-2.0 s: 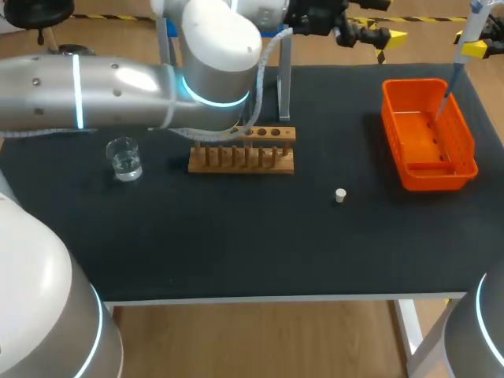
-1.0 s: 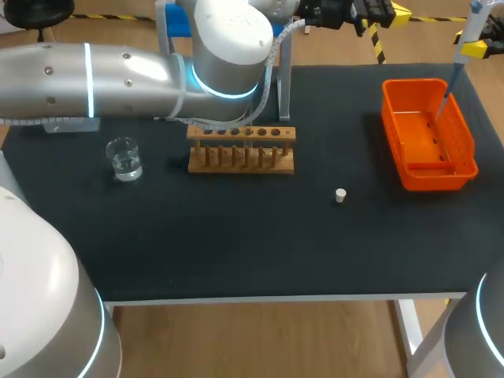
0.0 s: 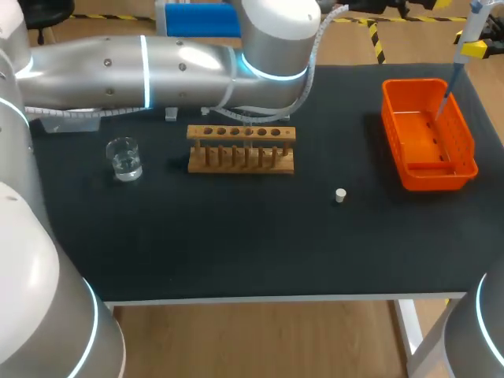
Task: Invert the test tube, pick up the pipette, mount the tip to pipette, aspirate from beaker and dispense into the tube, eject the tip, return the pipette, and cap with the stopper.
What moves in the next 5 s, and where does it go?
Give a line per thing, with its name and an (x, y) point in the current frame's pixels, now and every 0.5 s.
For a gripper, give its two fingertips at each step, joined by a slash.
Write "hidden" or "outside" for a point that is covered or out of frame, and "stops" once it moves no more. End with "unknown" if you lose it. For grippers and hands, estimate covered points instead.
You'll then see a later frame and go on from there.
clear pipette tip: (441, 108) (441, 108) (441, 108) (441, 108) (442, 109) (442, 111) (427, 127) (407, 146) (409, 145) stops
robot's left gripper: outside outside outside outside outside outside (477, 3)/(477, 3) (476, 6)/(476, 6) outside outside outside

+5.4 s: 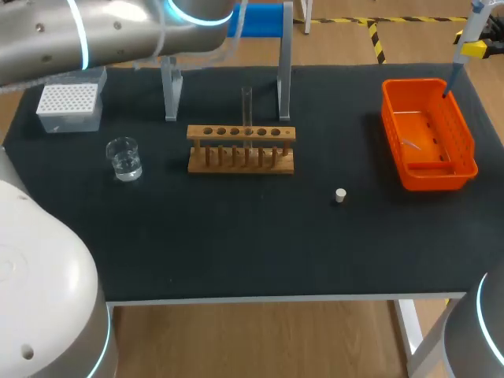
white and blue pipette: (469, 39) (469, 39) (469, 39) (469, 39) (469, 39) (469, 39) (469, 39) (463, 42) (439, 57) (397, 81) (355, 100)
robot's left gripper: outside (356, 2)/(360, 30) (314, 41)/(321, 72) (282, 67)/(292, 98) (265, 79)/(275, 108) (257, 84)/(268, 114) stops
robot's right gripper: (459, 47)/(453, 40) (459, 47)/(453, 40) (459, 47)/(453, 40) (459, 47)/(453, 40) (459, 47)/(453, 40) (459, 47)/(453, 40) (459, 47)/(453, 40) (458, 50)/(452, 43) (429, 71)/(423, 64) (387, 100)/(381, 92) (343, 114)/(338, 106)

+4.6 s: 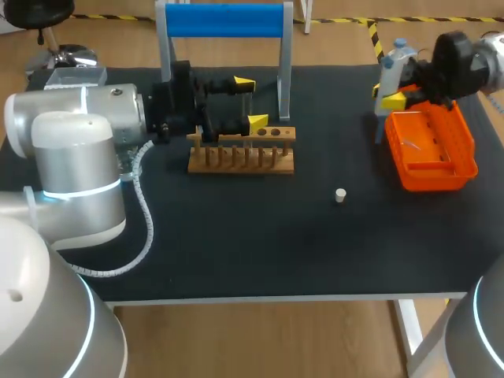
white and blue pipette: (389, 86) (347, 103) (315, 112) (291, 114) (273, 115) (265, 114) (257, 113) (255, 113) stops
robot's left gripper: (256, 86)/(267, 115) (256, 86)/(267, 115) (256, 86)/(267, 115) (256, 86)/(267, 115) (256, 86)/(267, 115) (256, 86)/(267, 115) (256, 86)/(267, 115) (256, 86)/(267, 115) (259, 94)/(264, 106) stops
robot's right gripper: (378, 103)/(372, 95) (335, 118)/(330, 109) (300, 128)/(296, 119) (273, 130)/(269, 122) (258, 128)/(255, 119) (247, 126)/(244, 118) (244, 127)/(242, 118) (242, 127)/(240, 119) (240, 127)/(238, 118) (240, 130)/(237, 115) (266, 126)/(259, 96)

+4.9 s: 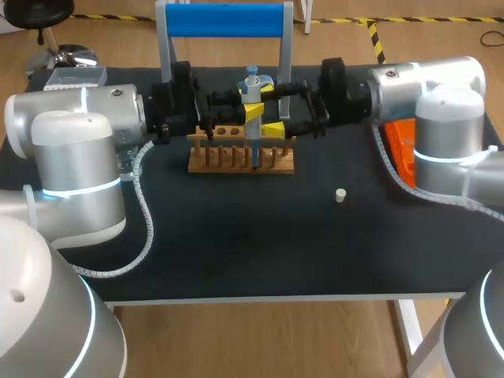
white and blue pipette: (253, 113) (253, 113) (253, 113) (253, 113) (253, 113) (253, 113) (253, 113) (253, 113) (253, 113) (253, 113) (242, 105)
robot's right gripper: (259, 128)/(253, 98) (295, 117)/(288, 88) (331, 114)/(324, 84) (335, 107)/(332, 79) (307, 72)/(310, 47) (284, 45)/(290, 20) (266, 35)/(275, 11) (254, 27)/(264, 4) (255, 32)/(264, 9) stops

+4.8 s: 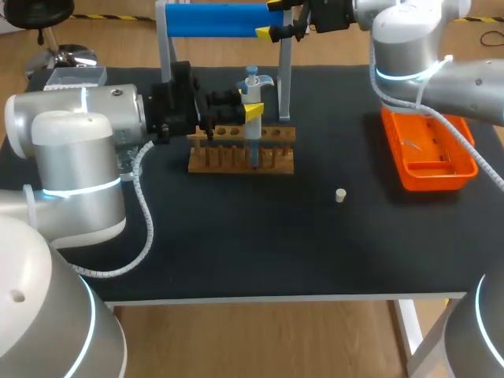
white and blue pipette: (253, 113) (226, 94) (199, 76) (184, 61) (182, 49) (184, 37) (186, 24) hidden hidden hidden hidden
robot's left gripper: (260, 96)/(263, 104) (231, 80)/(236, 87) (197, 59)/(203, 64) (185, 45)/(193, 50) (184, 34)/(192, 38) (184, 21)/(193, 24) (183, 15)/(192, 18) stops

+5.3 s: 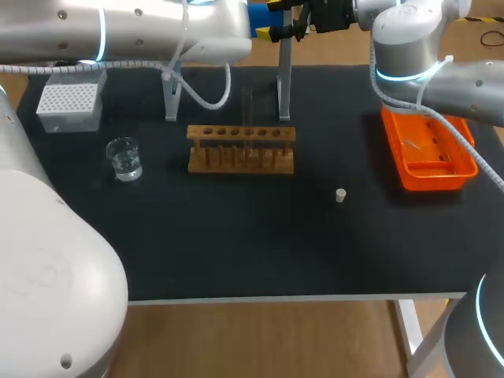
robot's left gripper: (181, 17)/(190, 19) (176, 16)/(200, 21) (173, 14)/(208, 21) (175, 6)/(211, 14) (189, 18)/(219, 35) (203, 42)/(222, 68) (214, 66)/(229, 92) (227, 81)/(239, 108) (240, 86)/(250, 112) (249, 89)/(256, 115) (254, 92)/(260, 117)

